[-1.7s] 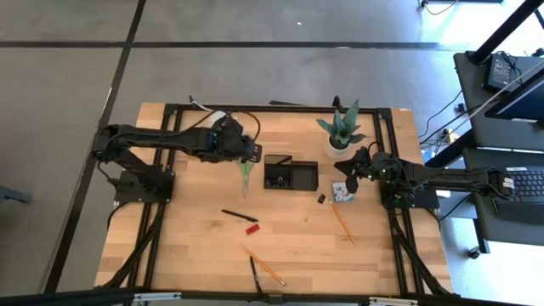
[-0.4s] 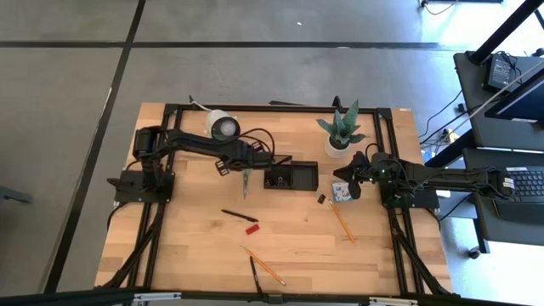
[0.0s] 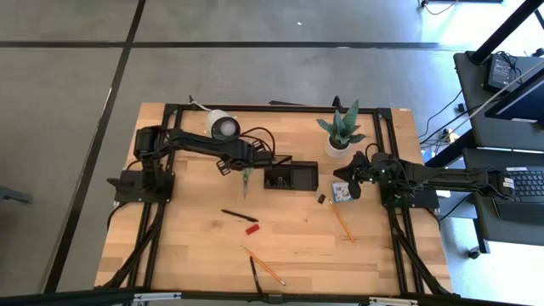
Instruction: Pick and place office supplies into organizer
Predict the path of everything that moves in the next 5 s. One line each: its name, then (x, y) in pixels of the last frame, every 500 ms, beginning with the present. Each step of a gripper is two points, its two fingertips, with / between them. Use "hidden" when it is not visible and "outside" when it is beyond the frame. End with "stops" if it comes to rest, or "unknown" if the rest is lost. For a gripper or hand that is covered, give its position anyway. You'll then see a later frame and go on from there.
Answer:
green scissors: (246, 171) (245, 171) (245, 171) (244, 171) (244, 171) (244, 172) (244, 173) (242, 175) (240, 177) (239, 177) (237, 184)
robot's left gripper: (239, 156)/(247, 151) (240, 158)/(248, 153) (241, 162)/(249, 158) (235, 166)/(244, 163) (235, 164)/(244, 163) (236, 164)/(244, 162) (236, 163)/(245, 161) (239, 162)/(242, 162) (241, 165)/(244, 165) (249, 155)/(250, 155) (265, 158)/(265, 158)

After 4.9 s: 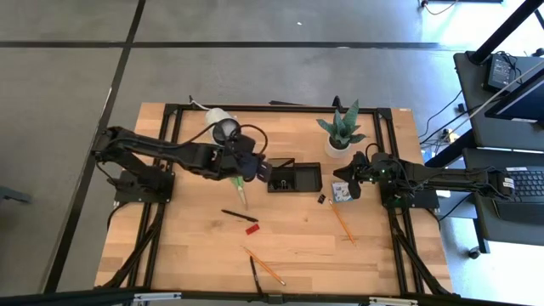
robot's left gripper: (265, 155)/(265, 155) (263, 158)/(265, 160) (249, 167)/(252, 169) (234, 172)/(239, 173) (233, 170)/(241, 170) (232, 172)/(239, 172) (235, 175)/(240, 175) (235, 174)/(239, 174) (238, 175)/(241, 176) (244, 181)/(245, 182) (243, 181)/(245, 183)

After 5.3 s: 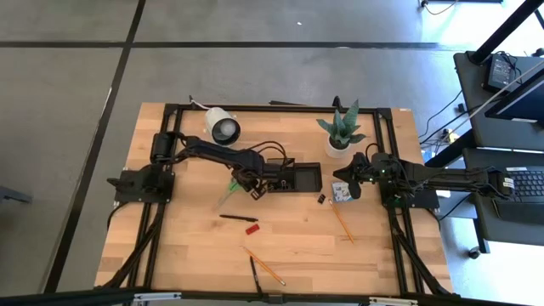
green scissors: (235, 187) (236, 187) (237, 189) (236, 191) (241, 199) (245, 197) (269, 178) (302, 150) (303, 151) (303, 153) (298, 157)
robot's left gripper: (242, 180)/(246, 184) (243, 184)/(246, 188) (245, 187)/(245, 188) (246, 187)/(246, 188) (254, 195)/(254, 195) (260, 190)/(260, 191) (285, 175)/(285, 175) (309, 148)/(309, 148) (311, 151)/(311, 151) (311, 153)/(311, 153) (305, 156)/(305, 156)

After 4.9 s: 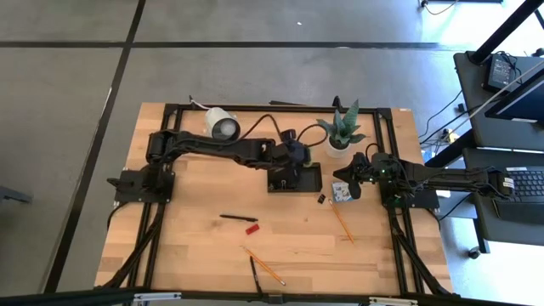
green scissors: (299, 156) (293, 161) (292, 160) (292, 163) stops
robot's left gripper: (307, 156)/(307, 156) (300, 159)/(300, 159) (299, 154)/(300, 158) (294, 153)/(296, 160) (291, 164)/(292, 171) (267, 205)/(266, 213) (251, 214)/(251, 221) (248, 217)/(248, 223) (248, 217)/(248, 220) (251, 217)/(251, 218) (276, 193)/(276, 194)

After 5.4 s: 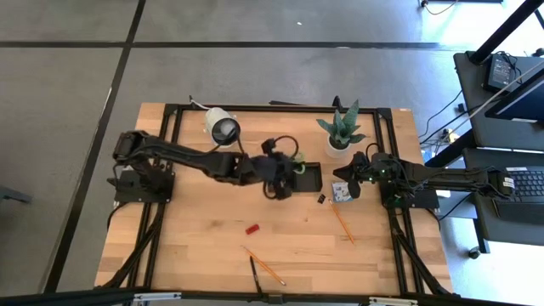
robot's left gripper: (297, 164)/(297, 165) (296, 156)/(297, 157) (287, 160)/(288, 161) (287, 159)/(288, 162) (288, 158)/(291, 164) (282, 208)/(281, 214) (266, 217)/(266, 223) (264, 217)/(265, 225) (264, 217)/(264, 229) (255, 221)/(258, 232) (252, 220)/(257, 230)

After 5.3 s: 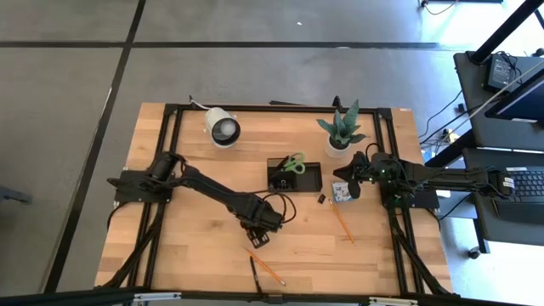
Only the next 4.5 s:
robot's left gripper: (249, 223)/(254, 234) (252, 222)/(257, 232) (252, 222)/(256, 232) (252, 223)/(254, 227) (253, 223)/(254, 226) (256, 224)/(257, 227) (256, 223)/(257, 226) (257, 223)/(257, 226) (259, 222)/(259, 225) (271, 211)/(272, 214)

